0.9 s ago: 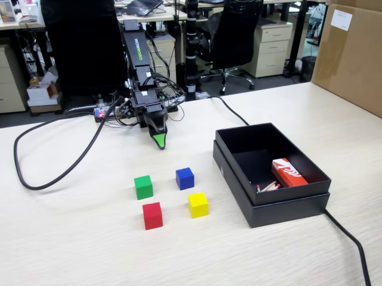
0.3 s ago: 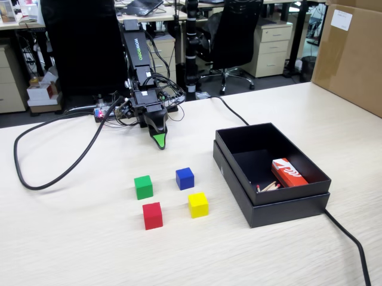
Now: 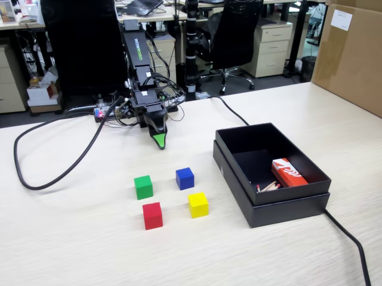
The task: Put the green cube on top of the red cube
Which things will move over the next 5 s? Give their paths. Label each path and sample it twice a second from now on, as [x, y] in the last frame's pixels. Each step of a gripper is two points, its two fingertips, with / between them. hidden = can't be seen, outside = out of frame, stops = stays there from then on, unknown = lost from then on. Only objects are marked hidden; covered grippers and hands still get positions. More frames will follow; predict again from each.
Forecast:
black robot gripper: [162, 148]/[162, 133] [162, 148]/[162, 133] [162, 148]/[162, 133] [162, 148]/[162, 133] [162, 147]/[163, 134] [162, 147]/[163, 135] [156, 136]/[160, 134] [146, 142]/[153, 142] [142, 163]/[148, 169] [140, 182]/[145, 192] [141, 185]/[145, 197]

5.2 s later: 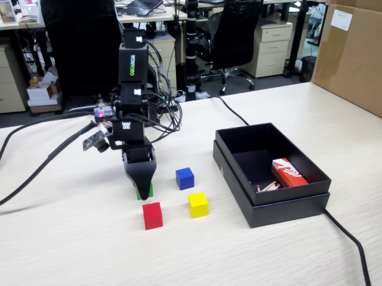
green cube: [144, 187] [143, 181] [146, 178] [150, 186] [151, 197] [153, 200] stops
black robot gripper: [140, 186]/[144, 199] [140, 183]/[141, 193] [142, 181]/[143, 191] [146, 189]/[147, 198] [147, 198]/[148, 208] [148, 199]/[150, 209] [148, 194]/[150, 201] [146, 176]/[150, 178] [152, 151]/[158, 149] [163, 140]/[168, 134] [163, 143]/[167, 134]

